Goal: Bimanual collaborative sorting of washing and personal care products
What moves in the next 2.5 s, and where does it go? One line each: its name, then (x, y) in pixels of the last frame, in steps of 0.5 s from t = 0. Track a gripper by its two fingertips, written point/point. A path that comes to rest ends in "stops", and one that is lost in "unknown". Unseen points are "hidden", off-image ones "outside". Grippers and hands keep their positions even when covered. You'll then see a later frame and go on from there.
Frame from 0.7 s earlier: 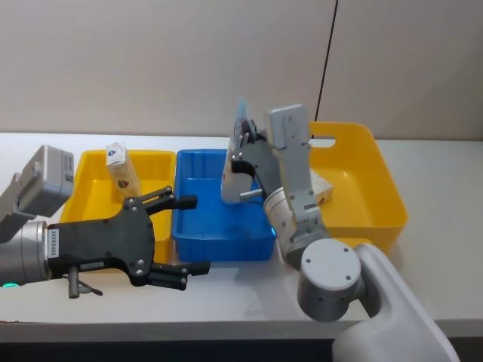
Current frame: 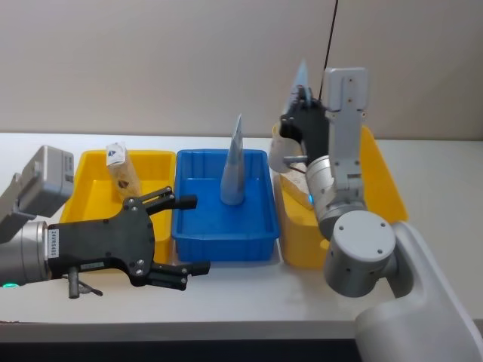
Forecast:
white and light blue refill pouch: (291, 123) (342, 157) (376, 209) (383, 215) stops
robot's right gripper: (305, 90)/(306, 89) (355, 114)/(357, 114) (371, 133)/(386, 133) (356, 127)/(396, 129) (325, 124)/(377, 124) (300, 135)/(351, 128)

